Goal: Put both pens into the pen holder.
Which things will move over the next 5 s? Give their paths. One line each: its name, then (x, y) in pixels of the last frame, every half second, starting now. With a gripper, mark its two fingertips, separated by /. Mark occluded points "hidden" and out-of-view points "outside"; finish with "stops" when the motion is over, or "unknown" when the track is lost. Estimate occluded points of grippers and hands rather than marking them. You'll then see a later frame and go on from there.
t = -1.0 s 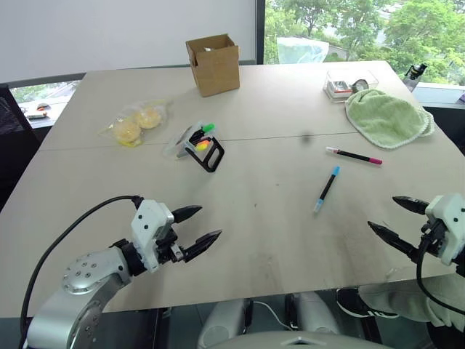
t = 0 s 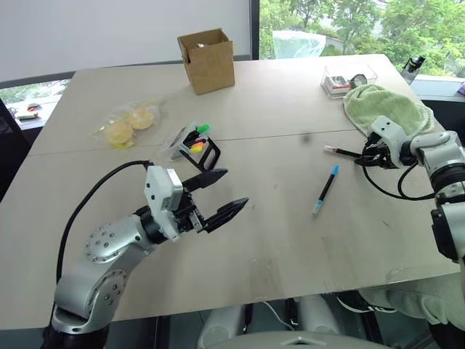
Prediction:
black pen with pink ends: (354, 156) (344, 153) (282, 145) (266, 135) (222, 123) (206, 134) (199, 137) (195, 138) stops
black pen with blue ends: (326, 189) (326, 189) (326, 189) (326, 189) (326, 189) (326, 189) (326, 189) (326, 189) (297, 170) (278, 164) (259, 142)
left gripper: (227, 170)/(248, 198) (252, 147)/(270, 159) (286, 127)/(289, 127) (271, 119)/(275, 119) (232, 104)/(237, 111) (218, 116)/(223, 122) (225, 129)/(236, 150) (246, 157)/(256, 185) (257, 153)/(269, 165) (266, 141)/(272, 142) (252, 120)/(257, 121)
right gripper: (361, 153)/(354, 161) (349, 159)/(345, 162) (288, 160)/(285, 164) (302, 152)/(286, 172) (320, 140)/(300, 177) (318, 136)/(298, 173) (323, 157)/(304, 180) (332, 188)/(315, 191) (302, 173)/(293, 177) (282, 170)/(278, 175) (296, 161)/(284, 178)

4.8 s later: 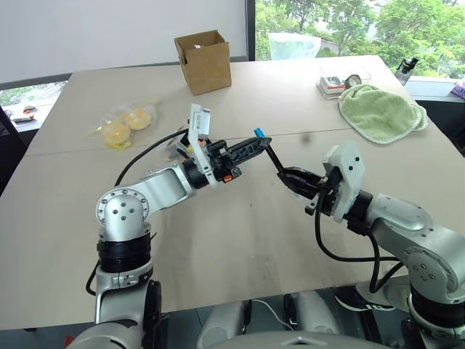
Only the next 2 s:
black pen with blue ends: (278, 163) (230, 110) hidden hidden hidden
left gripper: (267, 138)/(272, 139) (229, 93)/(234, 95) (225, 98)/(239, 110) (221, 103)/(244, 125) (240, 134)/(268, 160)
right gripper: (282, 169)/(277, 174) (318, 149)/(296, 182) (317, 144)/(297, 181) (317, 139)/(297, 179) (322, 148)/(304, 185)

